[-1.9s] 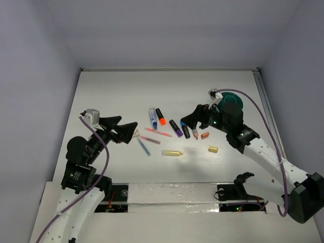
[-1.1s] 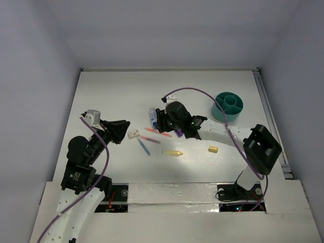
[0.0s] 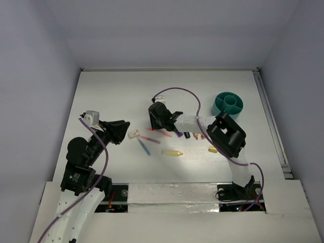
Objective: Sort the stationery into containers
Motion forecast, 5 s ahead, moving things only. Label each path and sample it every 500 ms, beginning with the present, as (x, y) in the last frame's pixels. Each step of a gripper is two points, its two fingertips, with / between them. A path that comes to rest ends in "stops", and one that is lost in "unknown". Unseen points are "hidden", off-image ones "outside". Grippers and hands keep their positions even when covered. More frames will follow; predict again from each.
clear bottle with blue cap: hidden (152, 118) (150, 112) (152, 124) (154, 137) (155, 143) (156, 143) (156, 142) (155, 139) (152, 132) (152, 125)
robot's left gripper: (125, 120)/(128, 121) (125, 120)/(128, 121) (122, 119)/(129, 121) (129, 123)/(141, 122) (136, 126)/(145, 125) (143, 132)/(148, 133) (146, 137)/(150, 137) (147, 137)/(149, 138) (147, 136)/(149, 136) (144, 130)/(146, 130) (141, 123)/(143, 123)
robot's right gripper: (153, 124)/(159, 123) (154, 123)/(157, 122) (154, 121)/(158, 120) (152, 126)/(154, 123) (158, 145)/(159, 142) (159, 148)/(159, 144) (159, 147)/(159, 144) (160, 144)/(160, 141) (159, 143)/(159, 140) (159, 136)/(162, 126) (161, 127)/(168, 116)

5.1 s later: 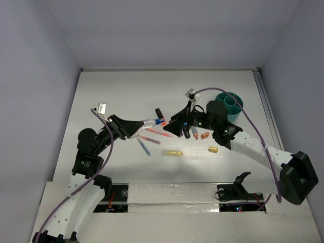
clear bottle with blue cap: (152, 123) (150, 120) (150, 121) (150, 121) (187, 96) (217, 95) (231, 94) (231, 98) (229, 103) hidden (229, 103)
robot's left gripper: (141, 122)/(142, 122) (139, 120)/(141, 120) (140, 122)/(141, 121) (138, 122)/(142, 122) (121, 120)/(136, 122) (124, 127)/(139, 134) (124, 129)/(138, 138) (124, 130)/(138, 139) (124, 130)/(138, 139) (126, 129)/(139, 137) (128, 125)/(143, 131)
robot's right gripper: (163, 128)/(169, 119) (158, 129)/(157, 123) (146, 125)/(145, 121) (145, 123)/(145, 121) (175, 95)/(180, 94) (220, 95)/(226, 97) (231, 92)/(237, 94) (230, 96)/(236, 98) (226, 95)/(240, 99) (198, 89)/(208, 89) (164, 109)/(176, 105)

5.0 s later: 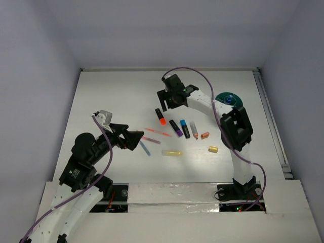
black highlighter with orange cap: (160, 116) (160, 116) (157, 114) (178, 84) (230, 87) (242, 97) (242, 105) (239, 106) (236, 109) hidden hidden
robot's left gripper: (128, 125)/(143, 131) (124, 122)/(140, 127) (124, 122)/(140, 127) (122, 121)/(138, 125) (122, 122)/(139, 126) stops
robot's right gripper: (164, 109)/(175, 105) (154, 116)/(162, 112) (154, 111)/(158, 110) (175, 75)/(180, 75) (239, 78)/(243, 80) (249, 91)/(253, 93) (249, 96)/(253, 99) (245, 97)/(249, 99) (244, 100)/(247, 103) (242, 98)/(249, 104) (216, 100)/(217, 100)

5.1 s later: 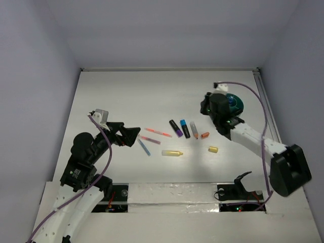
black highlighter with purple cap: (176, 128) (176, 128) (176, 128) (176, 128) (175, 125) (176, 104) (214, 95) (244, 100) (238, 106) (234, 110) (231, 111)
robot's right gripper: (201, 103)/(202, 103) (169, 120)/(176, 117) (167, 123)/(174, 119) (168, 123)/(174, 120) (169, 122)/(172, 120) (170, 88)/(173, 87) (225, 82)/(230, 83) (254, 92)/(257, 95) (248, 97)/(251, 99) (244, 100)/(247, 103) (243, 99)/(249, 104)

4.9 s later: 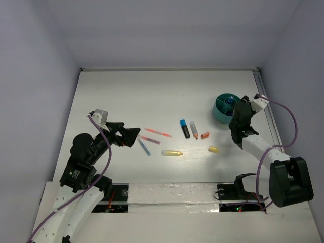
black highlighter with blue cap: (185, 129) (185, 129) (185, 129) (185, 129) (185, 129) (184, 129) (182, 124) (187, 112) (222, 101) (235, 104) (232, 108)
robot's right gripper: (242, 101)/(249, 106) (206, 92)/(213, 93) (182, 116)/(189, 114) (177, 119)/(184, 117) (178, 122)/(185, 120) (180, 122)/(183, 121) (176, 120)/(179, 119) (180, 104)/(184, 103) (236, 91)/(240, 93) (245, 93)/(249, 96) (242, 98)/(246, 100)

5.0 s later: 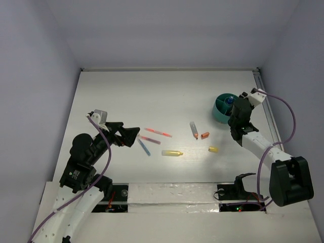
grey marker with orange tip: (194, 130) (194, 130) (194, 130) (194, 130) (194, 130) (193, 130) (190, 129) (179, 128) (168, 128) (162, 132) (157, 136)
robot's left gripper: (123, 123)/(139, 127) (123, 123)/(139, 127) (124, 122)/(140, 127) (123, 122)/(139, 126) (123, 122)/(139, 125) (123, 122)/(139, 125) (123, 122)/(139, 125) (129, 122)/(144, 126) (143, 127)/(152, 130) (148, 129)/(154, 130) (151, 131)/(152, 131)
robot's right gripper: (242, 98)/(246, 100) (237, 102)/(241, 104) (232, 99)/(241, 105) (215, 102)/(215, 102) (188, 124)/(196, 123) (189, 133)/(197, 131) (191, 133)/(197, 132) (189, 131)/(192, 130) (167, 133)/(170, 131) (157, 140)/(158, 136) (156, 141)/(157, 137)

